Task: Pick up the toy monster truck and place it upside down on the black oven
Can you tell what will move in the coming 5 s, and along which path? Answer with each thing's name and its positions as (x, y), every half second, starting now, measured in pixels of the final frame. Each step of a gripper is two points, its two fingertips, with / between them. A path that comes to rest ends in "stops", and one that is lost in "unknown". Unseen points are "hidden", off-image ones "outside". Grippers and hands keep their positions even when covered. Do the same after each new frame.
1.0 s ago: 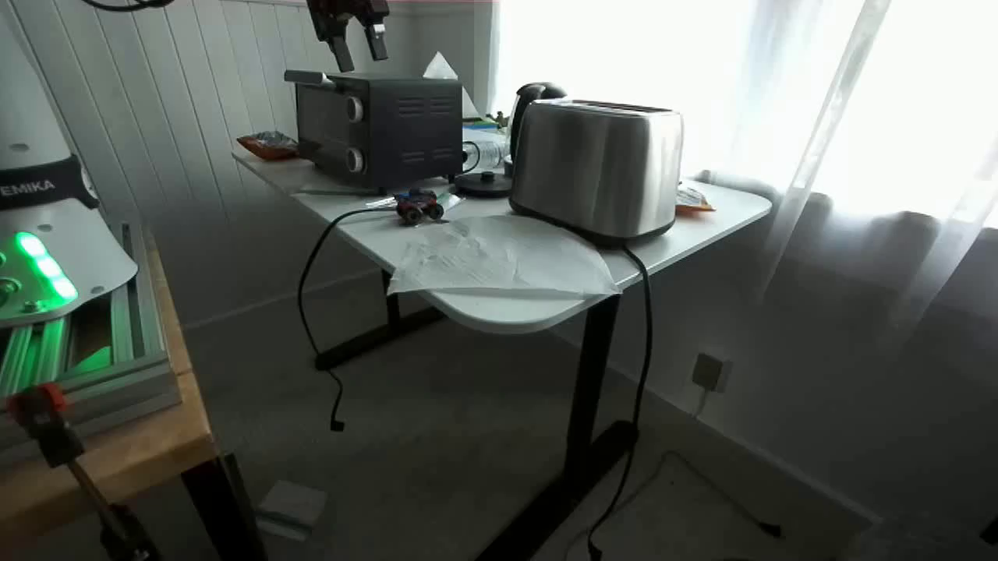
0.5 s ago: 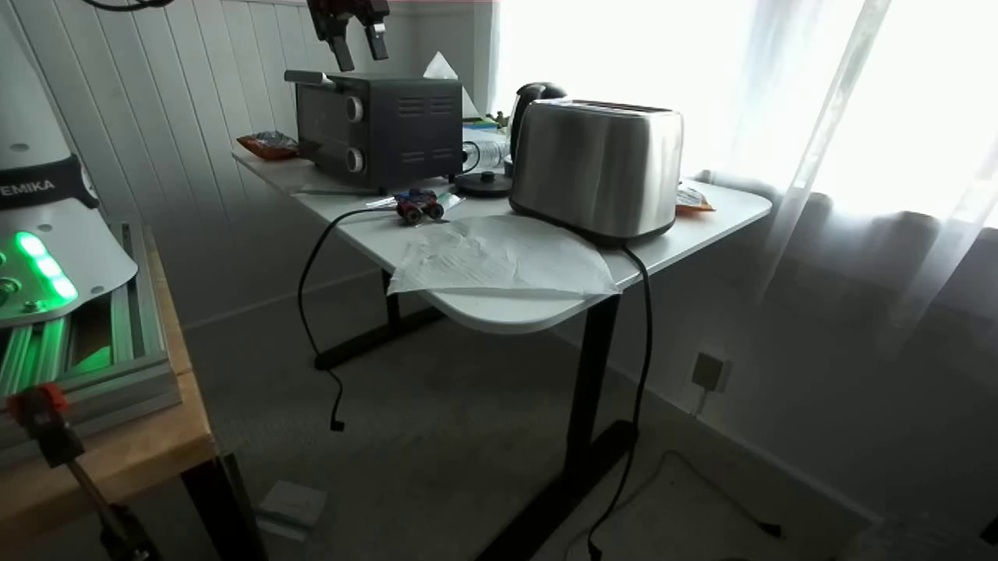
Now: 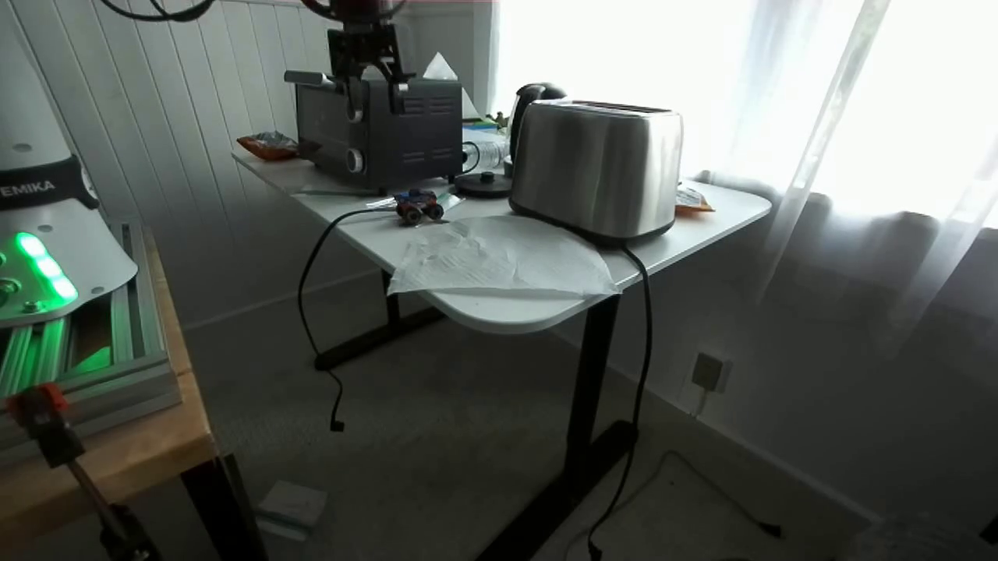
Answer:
toy monster truck: (419, 207) (419, 207) (422, 207) (427, 205) (430, 203) (444, 187) (448, 118) (426, 46) (374, 22) (329, 1) (330, 14)
gripper: (397, 108)/(360, 107) (417, 154)/(377, 147) (399, 186)/(372, 171) (427, 203)/(403, 187) (434, 211)/(418, 200) (456, 190)/(440, 184) (471, 95)/(449, 97) (442, 23)/(418, 28) outside outside (341, 9)/(312, 9)

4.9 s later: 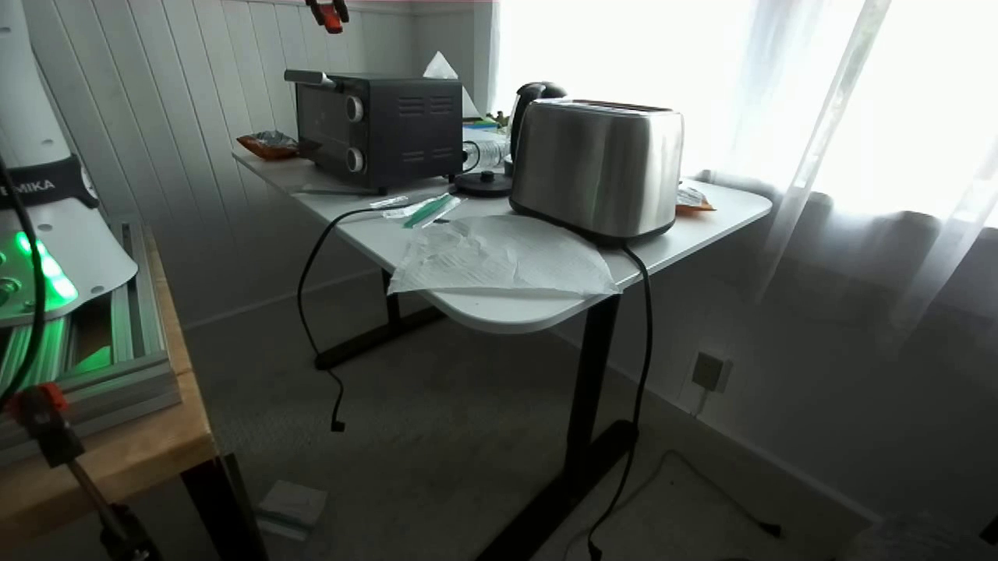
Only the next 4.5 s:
toy monster truck: (329, 12) (339, 27) (342, 30) (345, 37) (350, 55) (355, 61) stops
gripper: (341, 5)/(312, 6) (345, 20)/(319, 19) (346, 19)/(319, 19) (346, 23)/(321, 25) (352, 41)/(329, 42) (358, 55)/(336, 57) (370, 46)/(331, 49) (376, 16)/(330, 16) outside outside

